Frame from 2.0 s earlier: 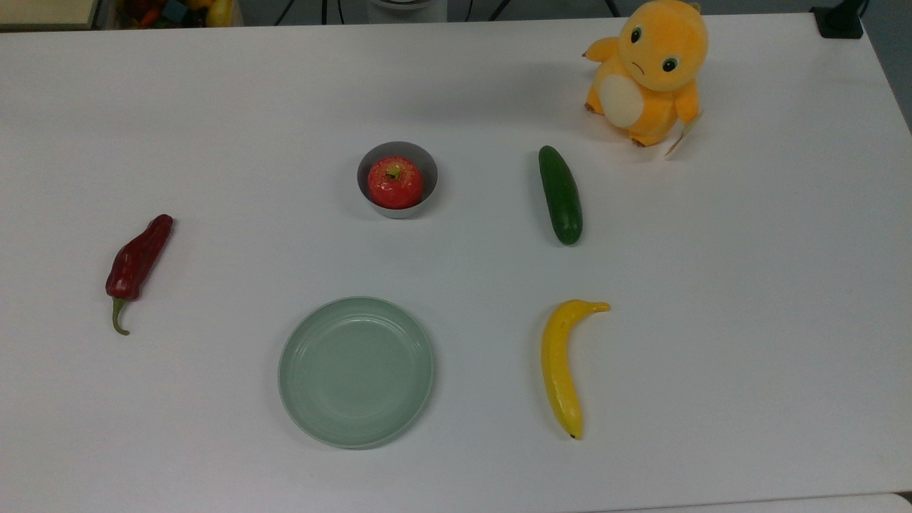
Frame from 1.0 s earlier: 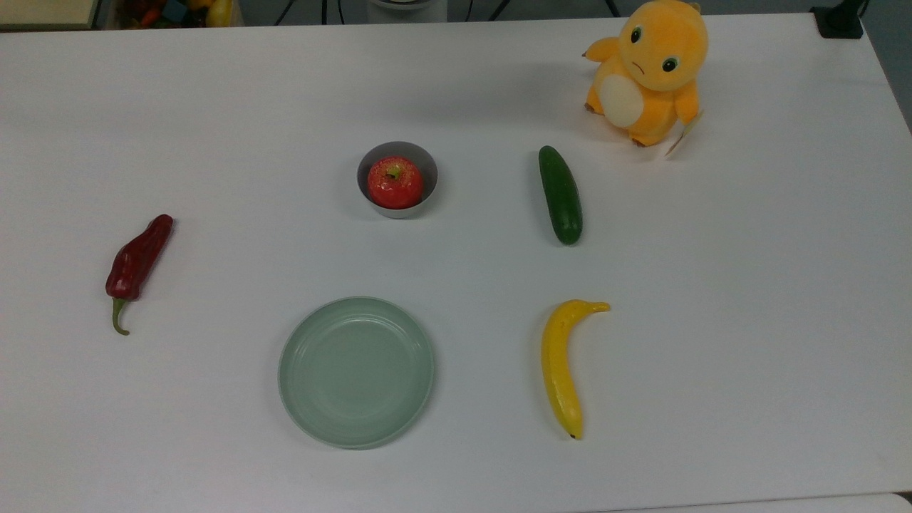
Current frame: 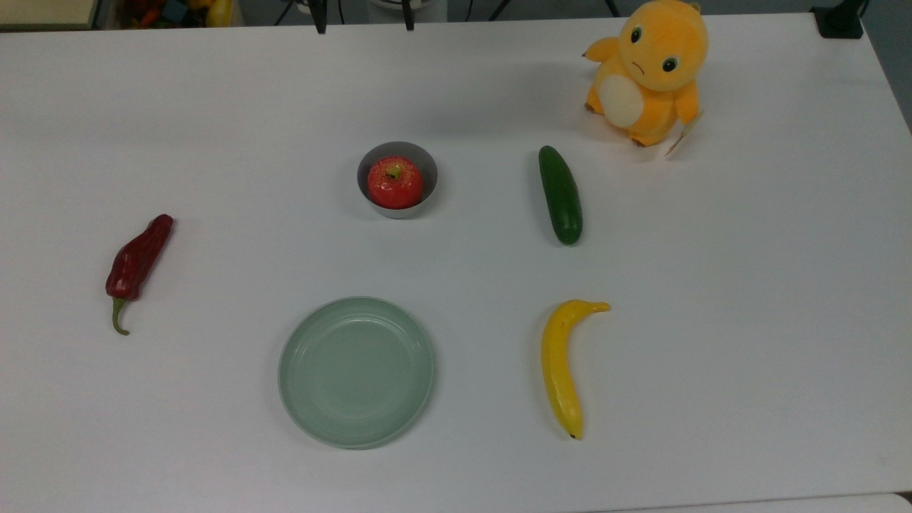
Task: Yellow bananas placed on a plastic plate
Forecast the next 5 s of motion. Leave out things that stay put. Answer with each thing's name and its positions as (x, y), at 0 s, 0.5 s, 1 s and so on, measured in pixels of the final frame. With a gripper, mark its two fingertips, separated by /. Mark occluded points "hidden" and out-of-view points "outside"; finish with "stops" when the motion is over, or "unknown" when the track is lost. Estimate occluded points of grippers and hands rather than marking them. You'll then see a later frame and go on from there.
yellow banana: (560, 361) (560, 361) (560, 361) (560, 361) (560, 361) (560, 361) (559, 361) (548, 361) (499, 347) (427, 313) (372, 306)
gripper: (330, 35)/(409, 33) (398, 112)/(478, 116) (465, 191)/(542, 194) (498, 264)/(569, 265) (512, 318)/(580, 323) (520, 333)/(585, 340) (531, 342)/(567, 346) (530, 346)/(552, 349) (483, 333)/(508, 339) (412, 291)/(436, 298) (355, 275)/(377, 286)

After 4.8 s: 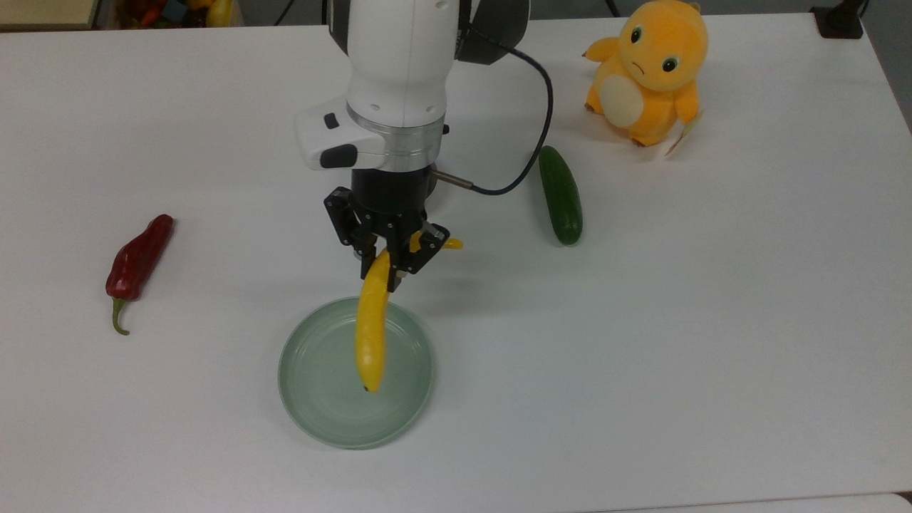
yellow banana: (379, 302) (357, 316) (342, 338) (336, 355) stops
gripper: (370, 276)/(392, 286) (345, 281)/(365, 294) (342, 310)/(360, 323) (325, 330)/(343, 342) (312, 315)/(363, 349) (281, 265)/(336, 308) (286, 140)/(340, 185) (312, 13)/(372, 54) outside outside (314, 11)/(393, 17)

